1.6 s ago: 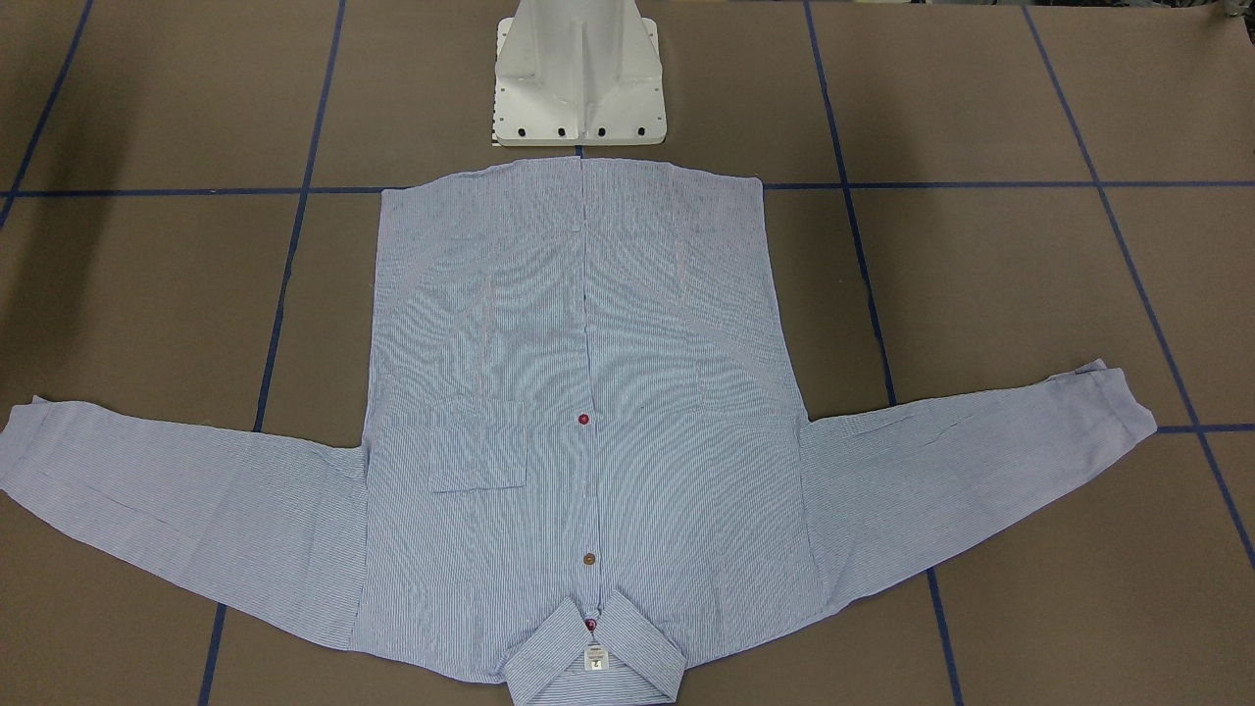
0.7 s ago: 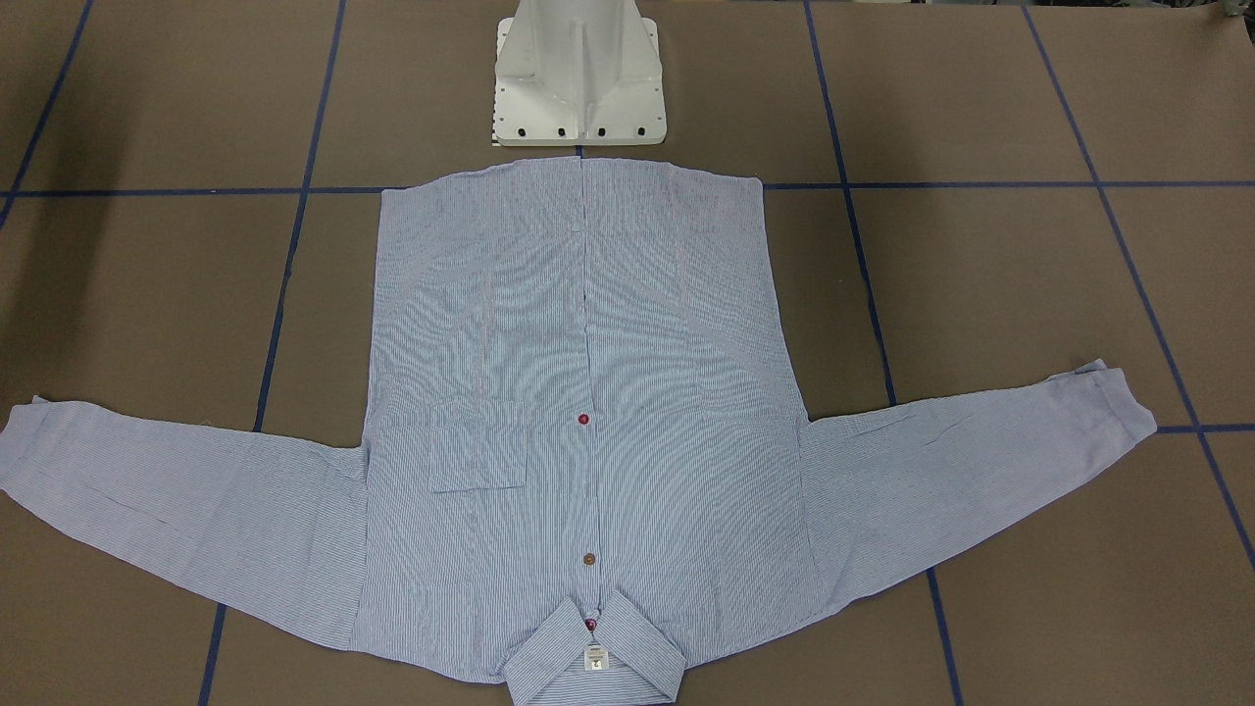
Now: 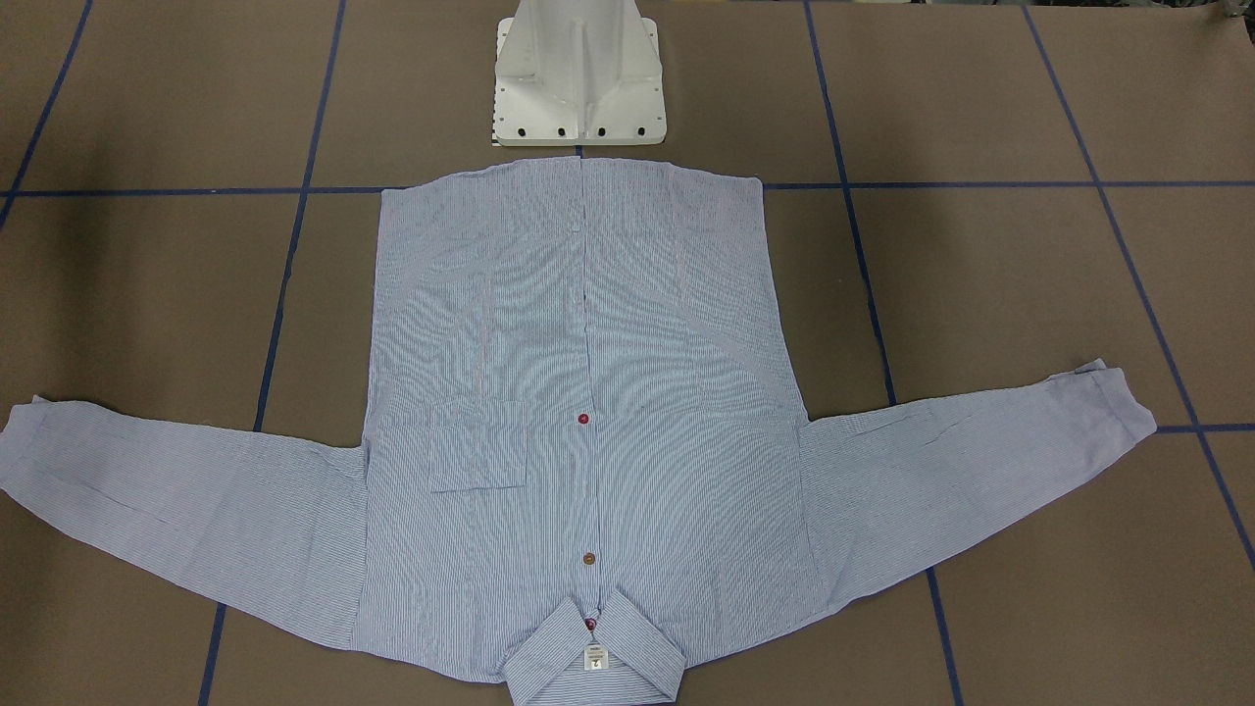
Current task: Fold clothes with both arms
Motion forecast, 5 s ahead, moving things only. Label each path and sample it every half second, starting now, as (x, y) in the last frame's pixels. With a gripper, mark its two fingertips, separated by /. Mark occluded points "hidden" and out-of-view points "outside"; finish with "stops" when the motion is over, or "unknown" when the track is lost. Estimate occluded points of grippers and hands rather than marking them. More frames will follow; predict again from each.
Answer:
light blue striped shirt: (578, 439) (578, 439) (578, 439) (578, 439) (578, 439) (578, 439) (578, 439) (578, 439) (578, 439) (592, 439) (610, 438)
robot's right gripper: outside (4, 343)/outside (37, 377)/outside (37, 385)/outside (41, 388)/outside (39, 397)/outside (35, 401)/outside (30, 405)/(4, 420) (16, 411)/(16, 411) (29, 423)/(29, 423) (170, 441)/(170, 441)

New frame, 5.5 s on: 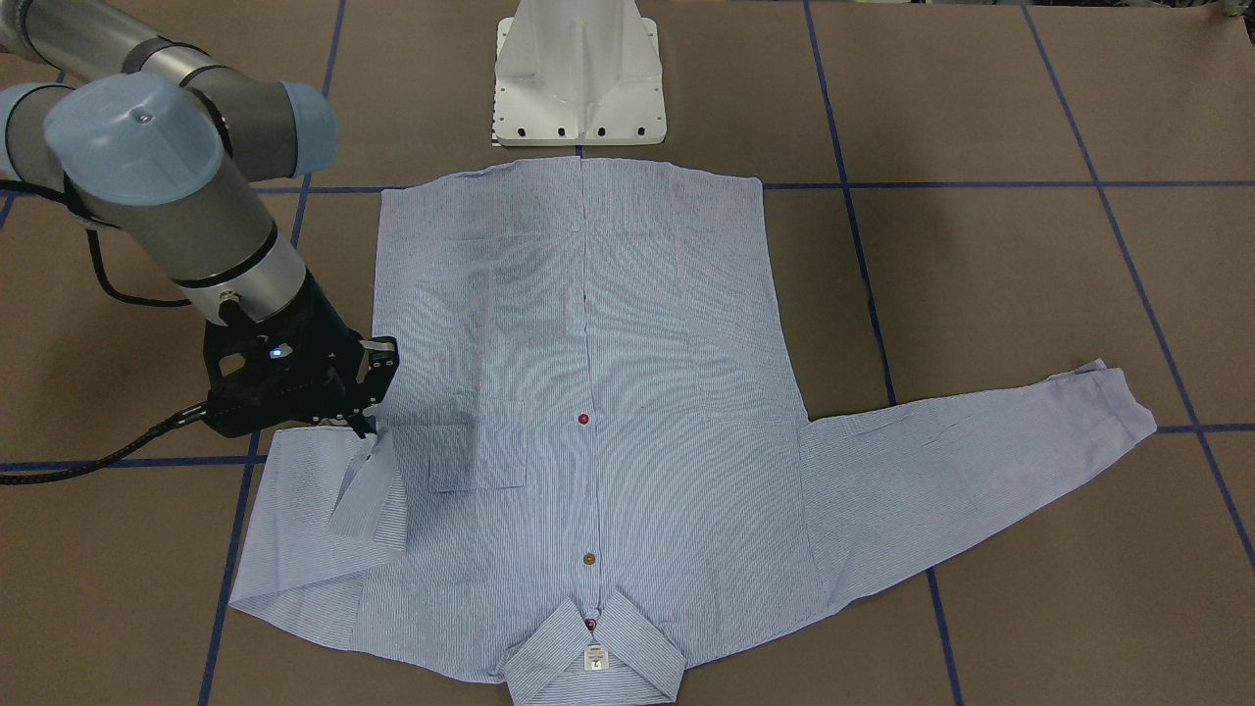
robot's left gripper: outside outside outside outside outside outside outside outside/(1187, 326) (1210, 374)/(1138, 360) (1164, 379)/(1098, 368) (1136, 388)/(1073, 377)
robot's right gripper: (366, 431)/(366, 431) (474, 423)/(474, 423) (583, 408)/(583, 408) (653, 418)/(649, 419) (731, 418)/(658, 426) (695, 416)/(612, 419) (492, 378)/(400, 385) (194, 318)/(84, 340) outside outside outside

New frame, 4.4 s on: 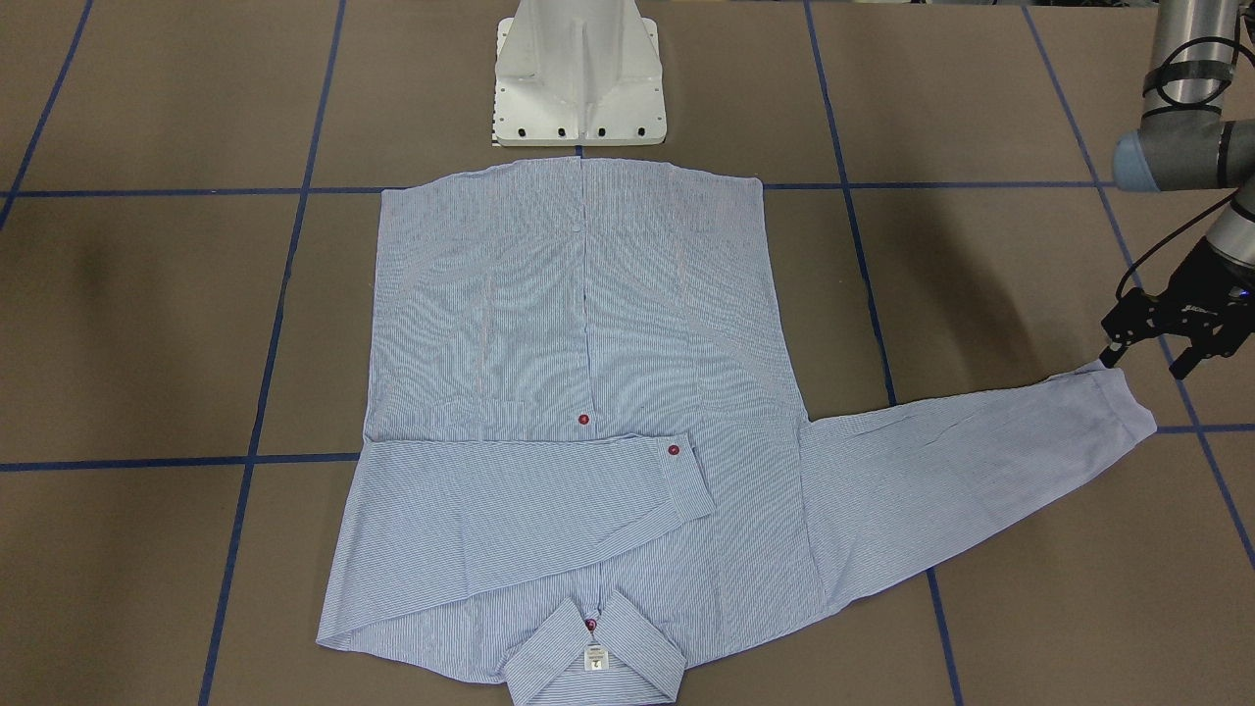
light blue striped shirt: (641, 433) (641, 433) (641, 433) (642, 433) (643, 433) (629, 432) (613, 430) (600, 428) (588, 426) stops
robot's left gripper: (1174, 377)/(1108, 365) (1141, 388)/(1077, 377) (1119, 388)/(1069, 379) (1092, 384)/(1086, 383) (1067, 374)/(1062, 373) (1020, 354)/(1014, 353) (917, 334)/(910, 334) (733, 335)/(726, 335) (652, 361)/(645, 362) (602, 389)/(595, 391) (563, 386)/(554, 387)

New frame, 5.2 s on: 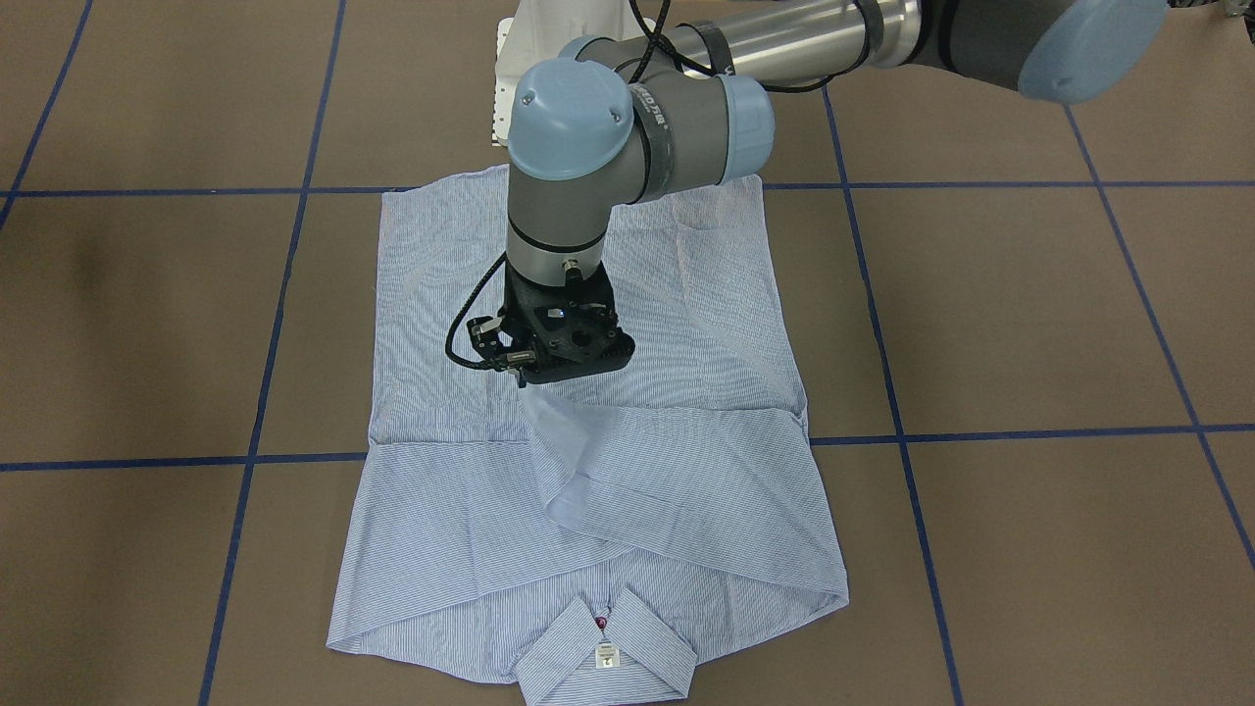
robot's left gripper: (545, 377)/(531, 380) (507, 355)/(426, 362) (559, 342)/(479, 342) (704, 252)/(630, 237) (766, 213)/(698, 199) (787, 184)/(727, 176) (782, 183)/(727, 177) (778, 191)/(730, 187) (766, 185)/(728, 181) stops
robot's right gripper: outside outside outside (148, 268)/(61, 288) (309, 210)/(237, 221) (346, 191)/(278, 199) stops

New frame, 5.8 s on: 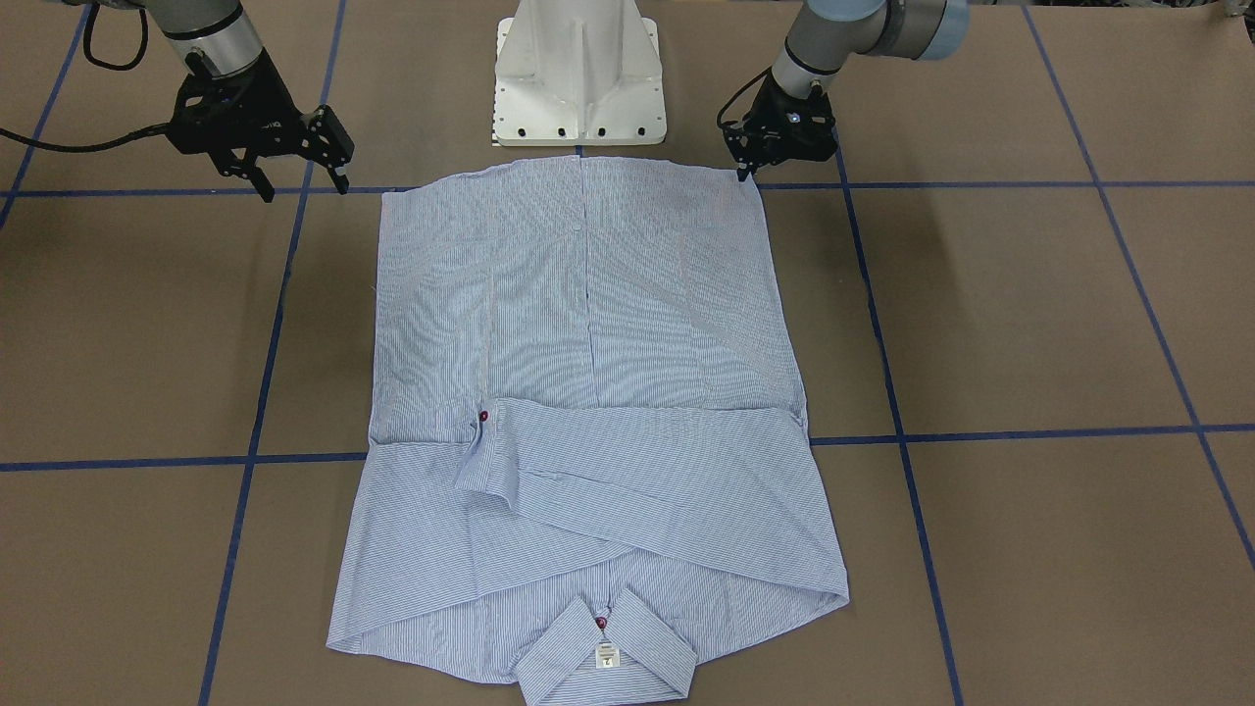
light blue striped shirt: (586, 426) (586, 426) (586, 426) (586, 425) (586, 424) (586, 424) (586, 424) (586, 422) (585, 418) (581, 373) (575, 287)
robot's left gripper: (747, 180)/(736, 179) (742, 175)/(741, 175) (737, 172)/(736, 172) (732, 161)/(730, 161) (731, 159)/(730, 159) (729, 157)/(728, 156) (729, 155)/(727, 154) (729, 154)/(728, 154) (728, 152)/(726, 151) (716, 102)/(714, 102) outside
robot's right gripper: (343, 193)/(274, 200) (344, 192)/(276, 200) (356, 189)/(292, 190) (381, 184)/(324, 180) (394, 194)/(352, 193) (390, 199)/(365, 198) (388, 203)/(366, 202) (391, 200)/(381, 200) (396, 196)/(395, 196) (385, 146)/(384, 146) (360, 26)/(359, 26)

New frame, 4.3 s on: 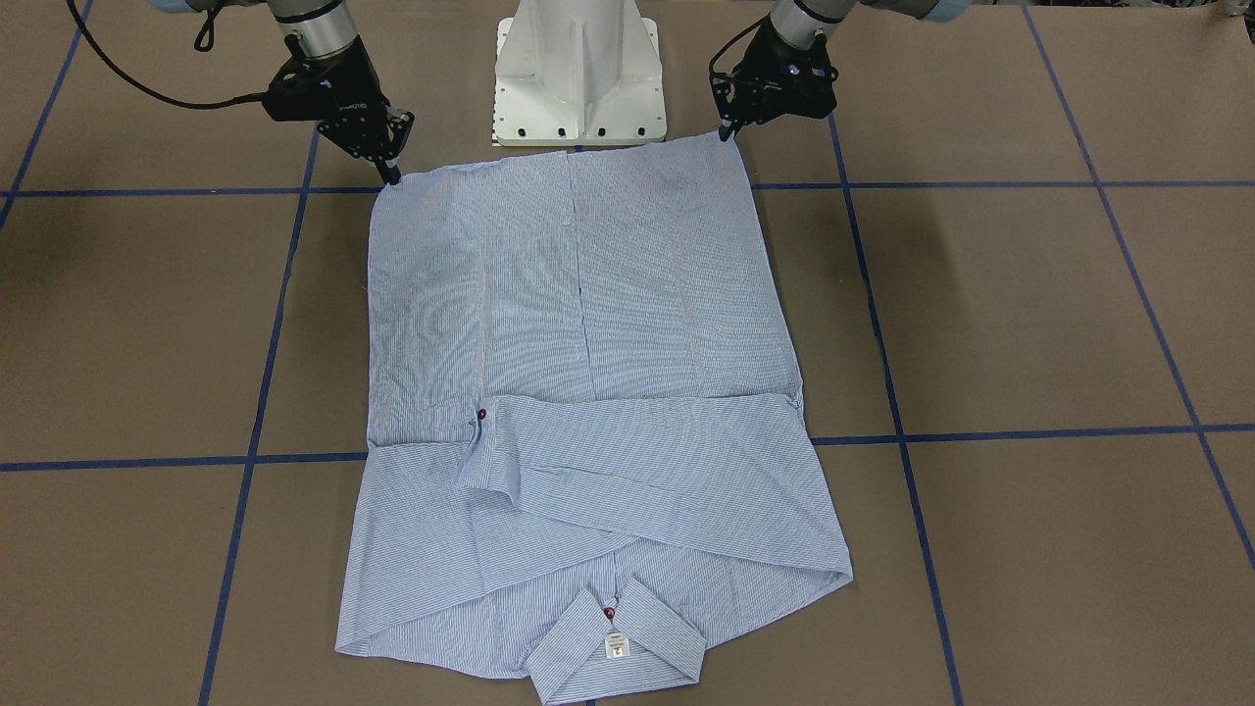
light blue striped shirt: (584, 416) (578, 330) (577, 293) (583, 346) (586, 372) (589, 388) stops
robot's left gripper: (724, 139)/(723, 139) (710, 40)/(709, 40) (733, 32)/(732, 31) (752, 162)/(750, 162) (797, 211)/(795, 211) (793, 306)/(791, 306) (786, 386)/(784, 386) (802, 411)/(800, 411) (840, 416)/(802, 414) (876, 386)/(806, 375) (830, 314)/(772, 296)
robot's right gripper: (394, 184)/(393, 184) (376, 73)/(375, 73) (354, 67)/(353, 67) (360, 210)/(358, 210) (342, 256)/(340, 255) (363, 340)/(362, 340) (377, 429)/(375, 429) (364, 456)/(363, 456) (385, 461)/(346, 456) (393, 443)/(314, 438) (379, 424)/(300, 422)

